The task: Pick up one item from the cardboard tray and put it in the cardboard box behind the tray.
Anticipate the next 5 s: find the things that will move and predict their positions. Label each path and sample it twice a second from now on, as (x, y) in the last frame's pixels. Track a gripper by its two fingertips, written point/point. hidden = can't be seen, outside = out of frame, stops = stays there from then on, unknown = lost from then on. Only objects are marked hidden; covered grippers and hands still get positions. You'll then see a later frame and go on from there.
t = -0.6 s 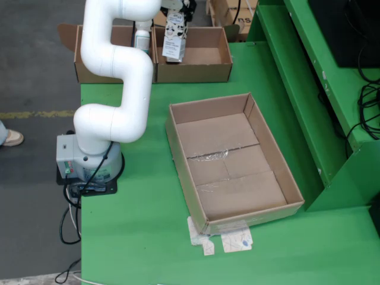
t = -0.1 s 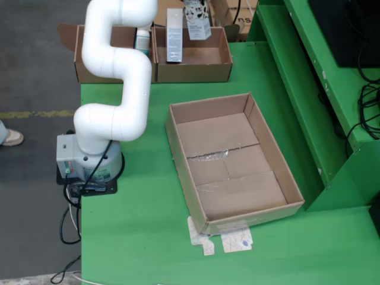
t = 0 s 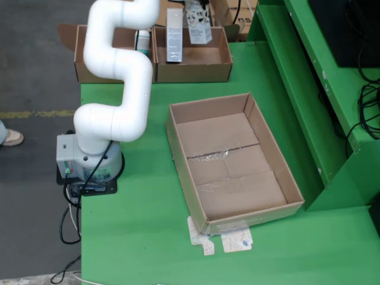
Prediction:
cow-print white carton: (198, 21) (201, 23) (203, 25) (204, 29) (203, 40) (203, 47) (202, 49) (202, 49) (201, 48) (197, 45) (195, 44)
black two-finger gripper: (207, 5)/(187, 7) (209, 7)/(190, 9) (211, 9)/(192, 11) (212, 13)/(193, 15) (211, 24)/(192, 26) (210, 32)/(192, 33) (210, 35)/(191, 36) (210, 35)/(191, 36) (211, 34)/(190, 36) (215, 31)/(183, 36) (217, 30)/(179, 36)

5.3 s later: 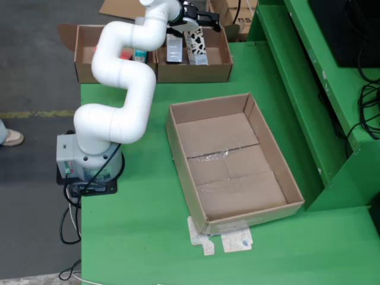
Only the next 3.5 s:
black two-finger gripper: (217, 30)/(179, 36) (217, 30)/(179, 36) (217, 30)/(179, 36) (219, 21)/(181, 27) (239, 18)/(201, 23) (265, 26)/(228, 25) (276, 48)/(242, 36) (276, 79)/(246, 58)

